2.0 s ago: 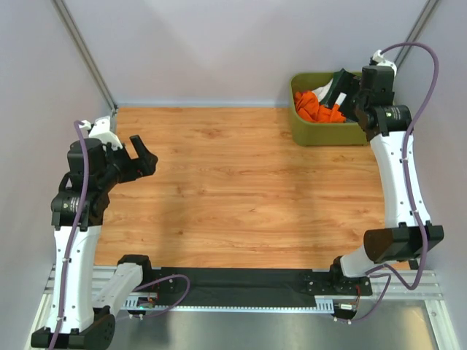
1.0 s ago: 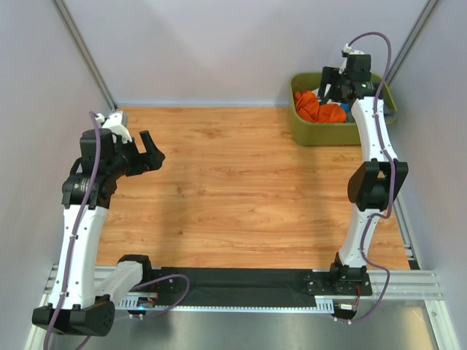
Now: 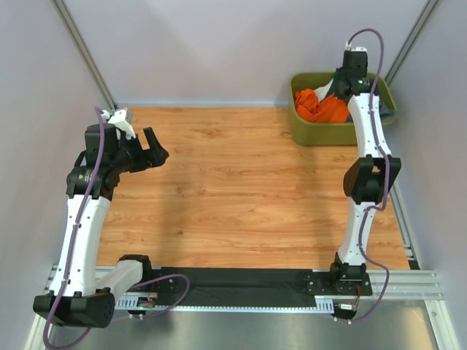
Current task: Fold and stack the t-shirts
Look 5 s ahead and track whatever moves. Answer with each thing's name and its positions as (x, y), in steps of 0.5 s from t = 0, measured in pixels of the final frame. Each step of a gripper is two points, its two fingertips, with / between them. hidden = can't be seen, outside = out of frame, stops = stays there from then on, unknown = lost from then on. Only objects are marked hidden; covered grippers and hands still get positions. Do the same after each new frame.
orange t-shirt: (322, 107) (366, 75) (308, 173) (248, 217) (244, 218) (244, 218) (244, 218) (244, 218) (232, 217) (221, 220) (218, 222)
robot's left gripper: (144, 158)/(168, 153) (150, 146)/(173, 143) (150, 146)/(173, 146) (156, 175)/(178, 177) (154, 189)/(176, 184) (190, 164)/(212, 165) (214, 174)/(229, 179) (210, 183)/(210, 183) (177, 198)/(177, 198) (158, 222)/(161, 221) (164, 176)/(189, 174)
robot's right gripper: (346, 94)/(346, 94) outside (319, 50)/(319, 50) (232, 161)/(232, 161) (191, 166)/(214, 163) (280, 168)/(305, 174) (293, 222)/(315, 232) (287, 232)/(305, 240) (293, 236)/(296, 237) (288, 210)/(288, 210) (288, 159)/(288, 159)

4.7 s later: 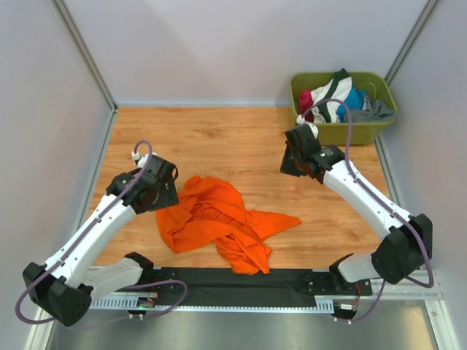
orange t-shirt: (218, 222) (218, 222) (218, 222) (218, 222) (216, 221) (212, 222) (211, 223) (210, 222) (215, 196) (205, 162) (195, 144)
robot's left gripper: (150, 207)/(172, 201) (182, 163)/(203, 164) (189, 172)/(208, 172) (193, 179)/(206, 179) (193, 173)/(193, 173) (177, 177)/(177, 177) (178, 178)/(178, 178) (178, 174)/(178, 174) (167, 145)/(167, 145) (131, 101)/(131, 101) (100, 115)/(100, 115)
robot's right gripper: (283, 170)/(283, 170) (292, 192)/(305, 194) (296, 218)/(315, 223) (293, 217)/(310, 221) (275, 216)/(291, 215) (249, 230)/(261, 221) (254, 230)/(263, 223) (263, 231)/(263, 231) (269, 166)/(269, 166) (276, 79)/(276, 79) (281, 80)/(281, 80)

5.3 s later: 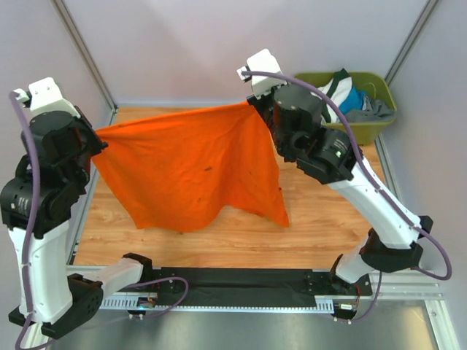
orange t-shirt: (194, 166) (206, 157) (214, 151) (205, 182) (203, 196) (203, 196) (203, 196) (203, 196) (203, 190) (225, 140) (214, 137)
robot's left gripper: (91, 126)/(91, 126) (120, 118)/(120, 118) (129, 106)/(129, 106) (130, 171)/(130, 171) (129, 191)/(129, 191) (133, 190)/(133, 190) (131, 187)/(131, 187) (130, 185)/(130, 185) (123, 168)/(123, 168) (102, 112)/(102, 112) (69, 101)/(69, 101)
robot's right gripper: (273, 87)/(273, 87) (283, 98)/(283, 98) (293, 95)/(293, 95) (267, 161)/(267, 161) (223, 192)/(242, 183) (263, 194)/(280, 195) (260, 195)/(269, 198) (262, 195)/(268, 197) (271, 175)/(271, 175) (313, 61)/(313, 61) (373, 60)/(373, 60)

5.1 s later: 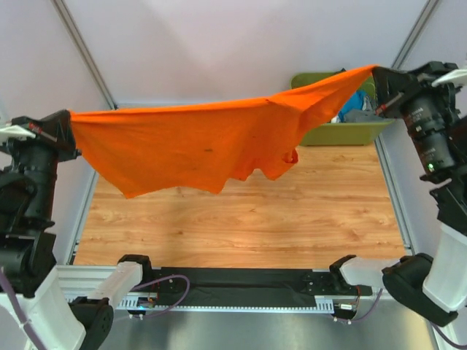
orange t-shirt: (212, 137) (228, 185) (210, 208) (212, 197) (217, 178) (222, 158) (217, 159) (208, 175) (207, 186) (208, 162) (211, 110)
robot's left gripper: (66, 107)/(66, 107) (64, 136)/(64, 136) (119, 137)/(119, 137) (142, 133)/(142, 133) (140, 119)/(140, 119) (105, 123)/(105, 123) (62, 135)/(62, 135) (67, 122)/(67, 122) (121, 130)/(121, 130) (132, 116)/(132, 116) (91, 82)/(91, 82)
robot's right gripper: (380, 66)/(380, 66) (404, 105)/(404, 105) (306, 116)/(306, 116) (278, 119)/(278, 119) (283, 100)/(283, 100) (324, 79)/(324, 79) (379, 77)/(379, 77) (347, 76)/(347, 76) (285, 102)/(285, 102) (272, 87)/(272, 87) (333, 35)/(333, 35)

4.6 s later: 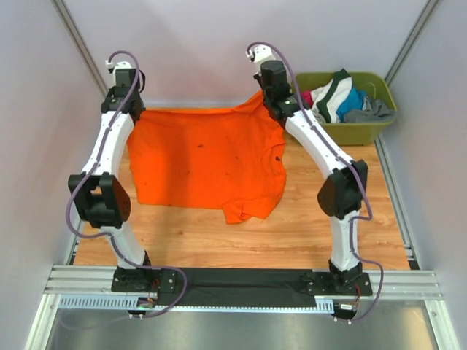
orange t-shirt: (209, 158) (212, 91) (194, 129) (199, 120) (195, 141) (204, 156) (212, 171) (211, 170) (209, 167) (209, 170) (208, 172)
robot's left gripper: (128, 108)/(128, 108) (74, 75)/(74, 75) (63, 78)/(63, 78) (48, 96)/(48, 96) (36, 118)/(36, 118) (35, 129)/(35, 129) (109, 120)/(109, 120) (131, 113)/(131, 113) (136, 112)/(136, 112) (138, 124)/(138, 124) (134, 119)/(134, 119)
robot's right gripper: (279, 79)/(279, 79) (354, 12)/(354, 12) (324, 26)/(324, 26) (349, 20)/(349, 20) (362, 46)/(362, 46) (386, 63)/(386, 63) (314, 77)/(314, 77) (287, 99)/(287, 99) (285, 102)/(285, 102) (279, 105)/(279, 105) (276, 110)/(276, 110)

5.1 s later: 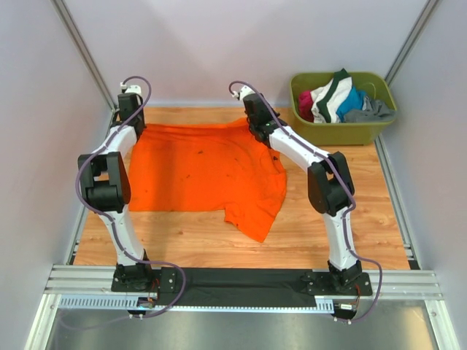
robot's left gripper: (134, 122)/(134, 122) (134, 128)/(134, 128) (135, 136)/(135, 136) (135, 140)/(135, 140) (133, 140)/(133, 140) (133, 143)/(133, 143) (134, 149)/(134, 149) (118, 145)/(139, 147) (126, 136)/(150, 130) (131, 143)/(153, 136) (131, 143)/(154, 136)
robot's right gripper: (274, 112)/(274, 112) (272, 123)/(272, 123) (272, 137)/(272, 137) (271, 153)/(271, 153) (271, 156)/(271, 156) (272, 153)/(272, 153) (273, 163)/(273, 163) (265, 167)/(279, 158) (235, 147)/(253, 145) (231, 153)/(247, 150) (234, 156)/(241, 155)

